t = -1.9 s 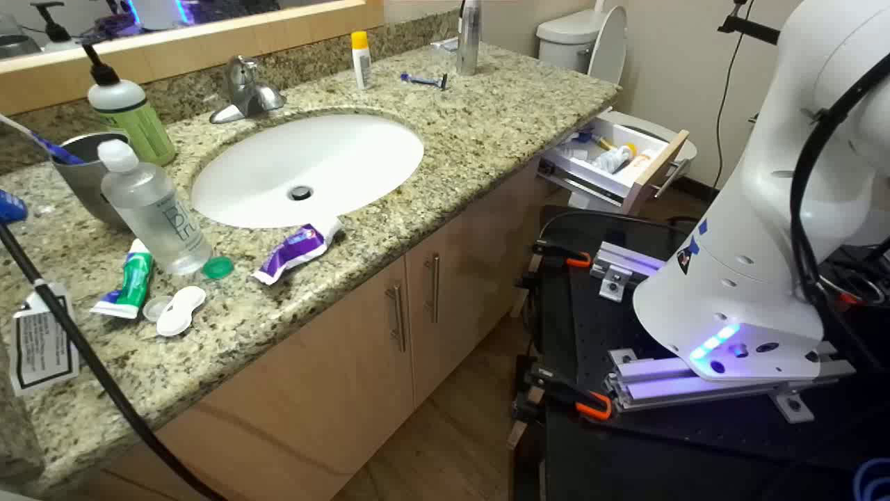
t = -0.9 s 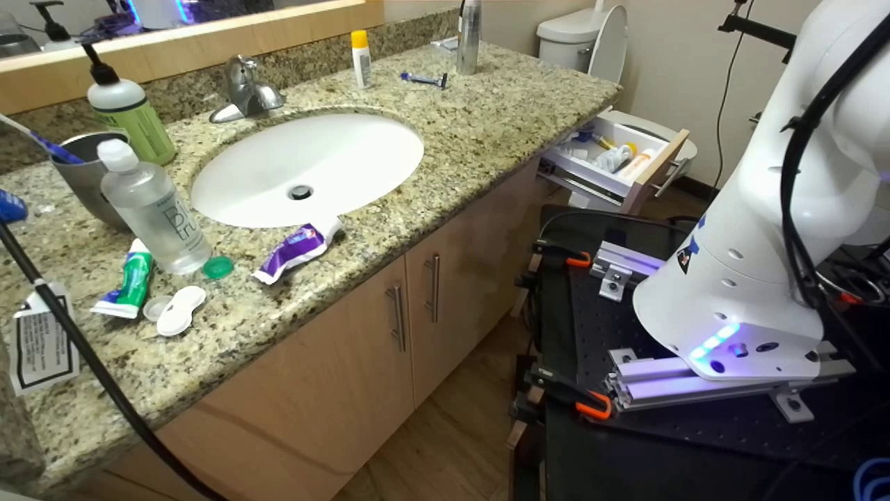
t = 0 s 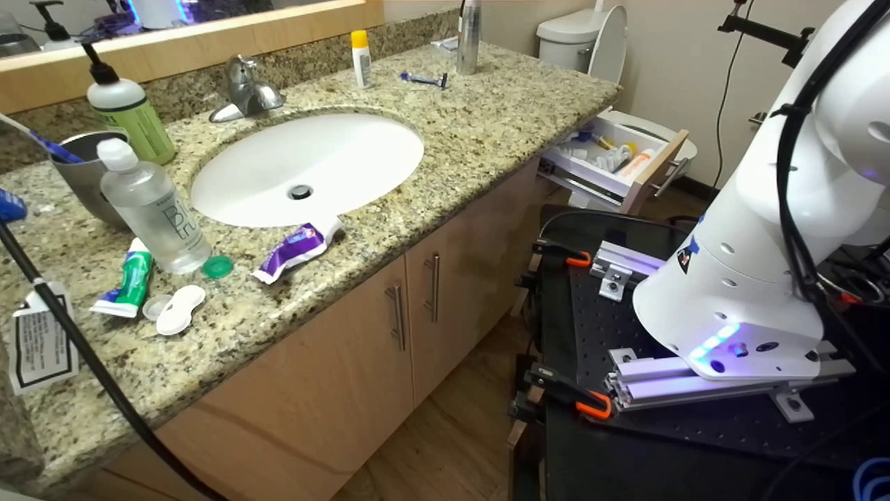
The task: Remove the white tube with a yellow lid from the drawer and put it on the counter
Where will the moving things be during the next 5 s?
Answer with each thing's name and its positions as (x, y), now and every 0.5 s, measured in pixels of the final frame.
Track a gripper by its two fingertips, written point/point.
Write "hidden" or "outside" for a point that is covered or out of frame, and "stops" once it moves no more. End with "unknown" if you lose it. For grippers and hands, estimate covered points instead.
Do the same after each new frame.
gripper: outside outside/(586, 0) (624, 1)/outside (653, 44)/(615, 51) (672, 44)/(633, 52) (689, 102)/(648, 110) (684, 115)/(643, 120) (645, 134)/(605, 132) (636, 141)/(596, 139) (637, 155)/(597, 155) (633, 165)/(594, 165)

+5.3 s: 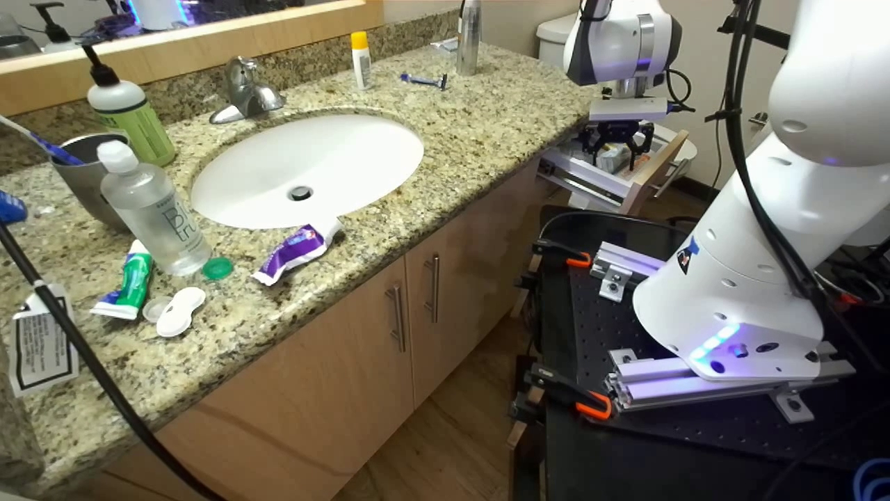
white tube with yellow lid: (613, 160) (613, 157) (626, 150) (659, 113) (687, 71) (661, 17) (553, 12) (479, 2) (444, 3) (408, 9) (390, 23)
gripper: (630, 168)/(595, 168) (617, 168)/(603, 168) (634, 155)/(629, 155) (698, 120)/(695, 121) (704, 71)/(700, 71) (699, 5)/(695, 4) outside outside outside outside outside

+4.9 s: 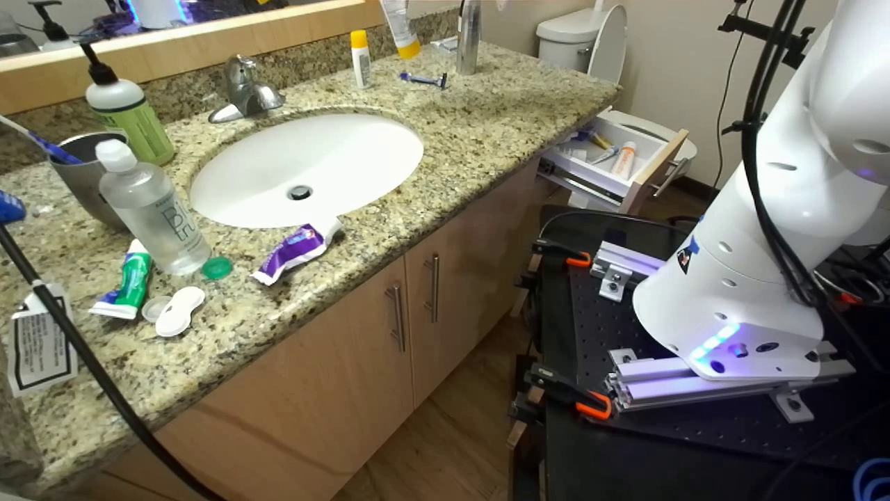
white tube with yellow lid: (398, 21) (371, 30) (371, 47) (369, 51) (367, 55) (366, 58) (372, 54) (379, 50) stops
gripper: outside (360, 1)/(360, 0) (361, 26)/(361, 25) (356, 35)/(357, 34) (355, 40)/(356, 39) (357, 40)/(357, 39) (366, 37)/(367, 36) (371, 31)/(372, 31) stops

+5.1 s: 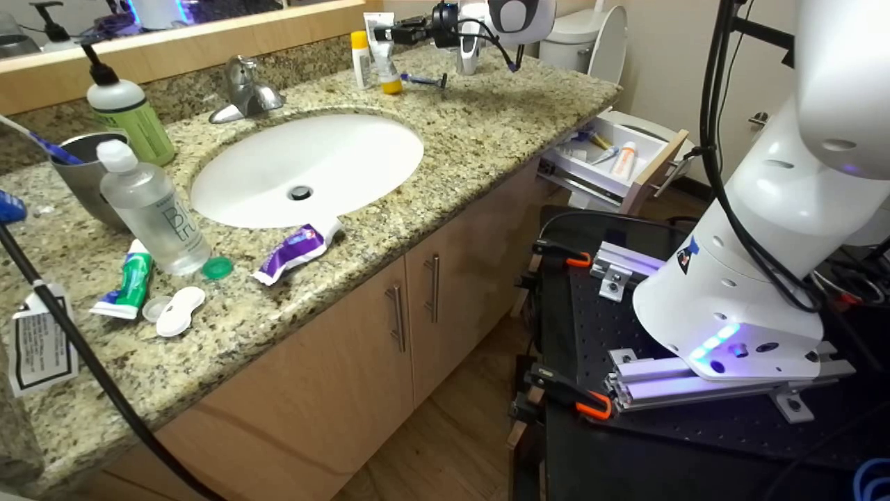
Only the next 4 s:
gripper: (376, 36)/(376, 35) (376, 36)/(377, 34) (375, 39)/(381, 32) (392, 21)/(400, 7) outside outside outside (495, 34)/(472, 9) (485, 64)/(460, 37)

